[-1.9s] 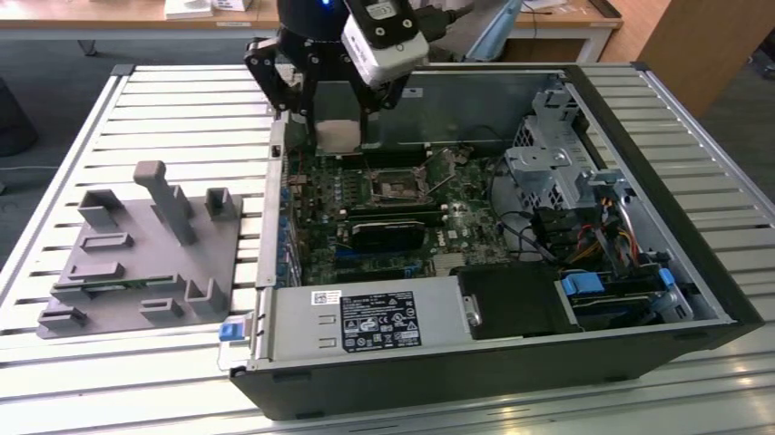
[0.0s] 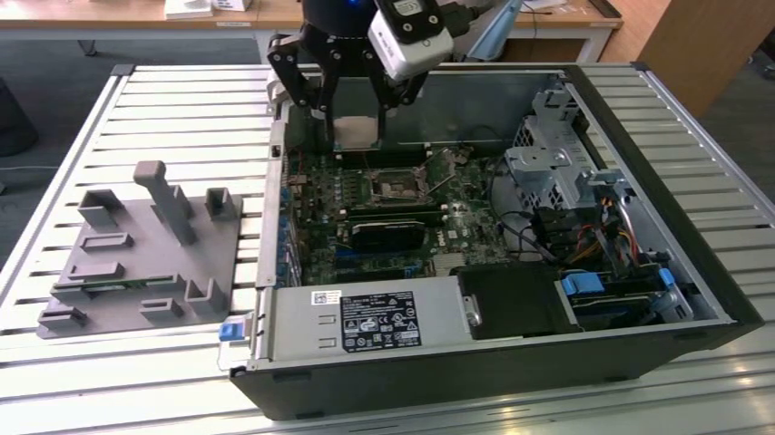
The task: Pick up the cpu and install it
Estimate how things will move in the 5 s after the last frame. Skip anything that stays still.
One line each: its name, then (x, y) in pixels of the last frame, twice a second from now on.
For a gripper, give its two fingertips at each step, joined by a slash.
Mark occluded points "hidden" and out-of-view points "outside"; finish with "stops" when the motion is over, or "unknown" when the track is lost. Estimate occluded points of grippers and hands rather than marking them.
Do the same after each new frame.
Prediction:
silver square CPU: (356, 132) (365, 126) (373, 120) (382, 114) (391, 108) (399, 105) (407, 103) (415, 101) (423, 99) stops
gripper: (377, 146)/(337, 147) (383, 141)/(343, 143) (393, 135)/(354, 136) (402, 128)/(363, 129) (409, 121)/(371, 123) (418, 118)/(381, 119) (428, 114)/(392, 116) (438, 112)/(402, 113) stops

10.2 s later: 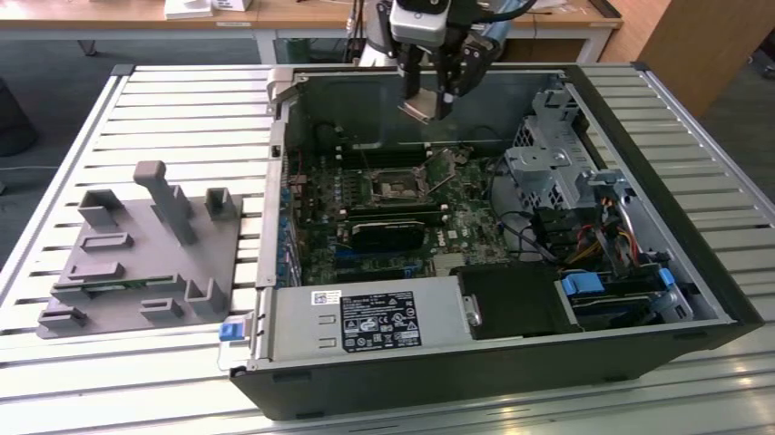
gripper: (439, 128)/(412, 111) (439, 129)/(413, 111) (438, 130)/(414, 111) (437, 132)/(415, 112) (436, 133)/(416, 112) (435, 134)/(417, 112) (433, 135)/(418, 113) (432, 137)/(419, 114) (430, 138)/(420, 116) stops

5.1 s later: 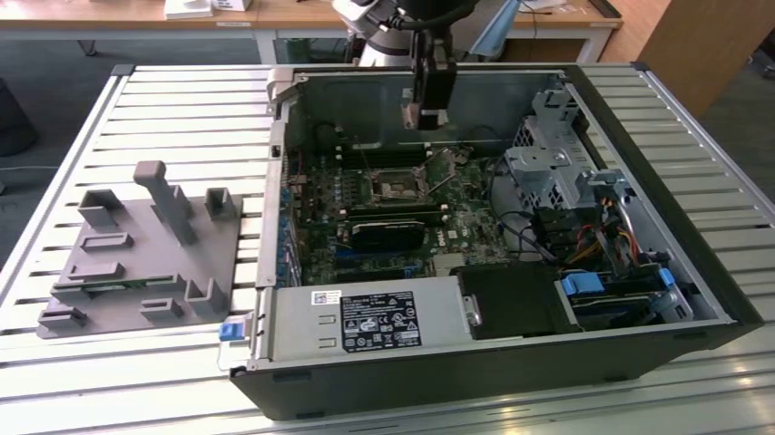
silver square CPU: (425, 115) (423, 117) (422, 119) (420, 121) (419, 125) (418, 130) (417, 134) stops
gripper: (425, 141)/(421, 118) (422, 142)/(421, 119) (419, 143)/(419, 120) (419, 147)/(417, 124) (420, 151)/(416, 128) (420, 155)/(414, 132) (418, 159)/(412, 136) stops

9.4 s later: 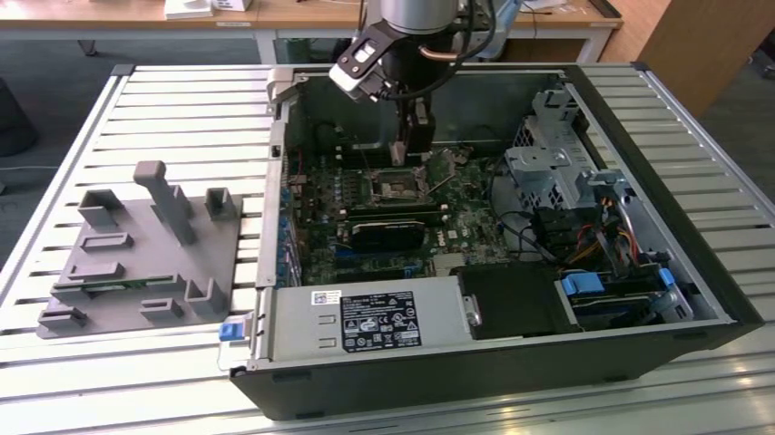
silver square CPU: (411, 152) (411, 154) (411, 155) (410, 156) (409, 158) (409, 160) (409, 162) (408, 164) (408, 166) stops
gripper: (411, 176)/(407, 154) (411, 177)/(406, 155) (411, 178)/(406, 156) (411, 180)/(406, 158) (410, 182)/(406, 160) (410, 184)/(405, 162) (409, 186)/(405, 164) (409, 187)/(405, 166) (409, 189)/(404, 167) stops

